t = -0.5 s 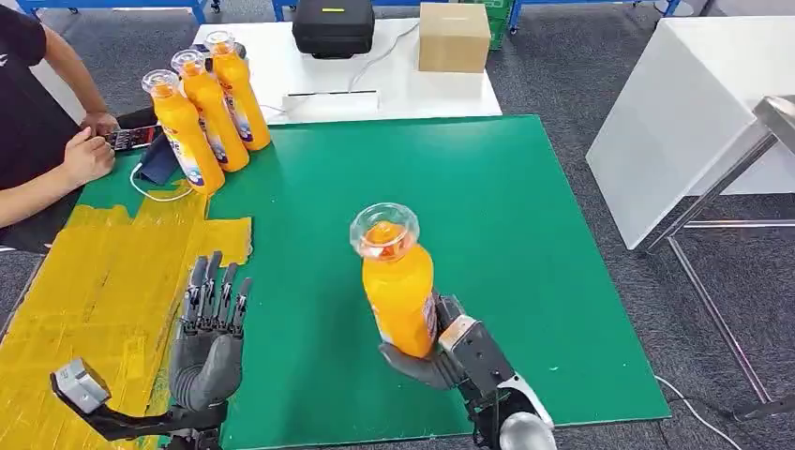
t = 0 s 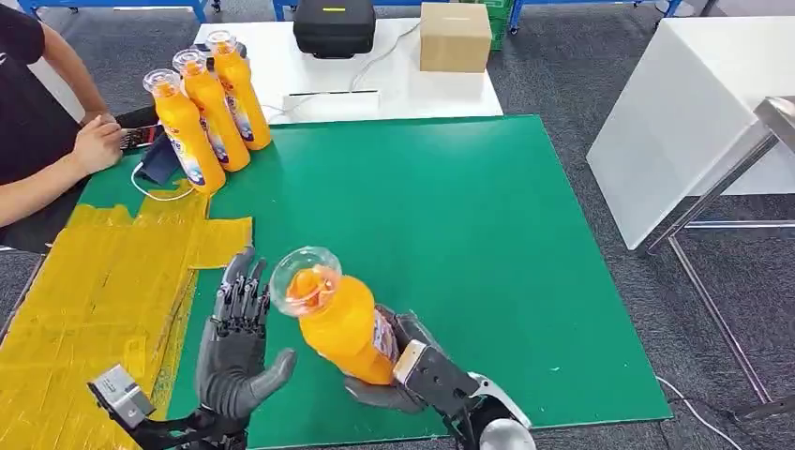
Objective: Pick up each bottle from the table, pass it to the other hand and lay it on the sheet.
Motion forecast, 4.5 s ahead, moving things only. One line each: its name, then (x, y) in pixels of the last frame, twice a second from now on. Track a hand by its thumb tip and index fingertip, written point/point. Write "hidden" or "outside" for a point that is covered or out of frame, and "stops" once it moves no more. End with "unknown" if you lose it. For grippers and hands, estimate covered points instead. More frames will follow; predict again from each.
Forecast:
orange bottle with clear cap: (343, 322) (328, 345) (313, 369) (304, 383) (304, 382) (273, 373) (198, 351) (123, 329) (116, 336) (108, 343)
left robot hand: (289, 354)/(265, 276) (307, 382)/(289, 294) (325, 411)/(313, 311) (336, 426)/(333, 323) (337, 423)/(340, 336) (309, 409)/(310, 341) (242, 377)/(239, 312) (174, 346)/(168, 283) (164, 359)/(163, 291) (154, 372)/(158, 298)
right robot hand: (347, 383)/(376, 307) (344, 403)/(359, 323) (342, 424)/(341, 340) (340, 436)/(330, 348) (339, 437)/(335, 349) (356, 438)/(352, 347) (401, 437)/(376, 337) (446, 436)/(400, 326) (452, 432)/(398, 323) (457, 428)/(396, 321)
human hand on the left: (102, 118)/(121, 128) (103, 120)/(121, 130) (105, 122)/(122, 133) (107, 125)/(123, 136) (108, 126)/(123, 137) (107, 125)/(123, 136) (106, 125)/(122, 135) (104, 124)/(121, 134) (74, 158)/(92, 165) (43, 193)/(63, 196)

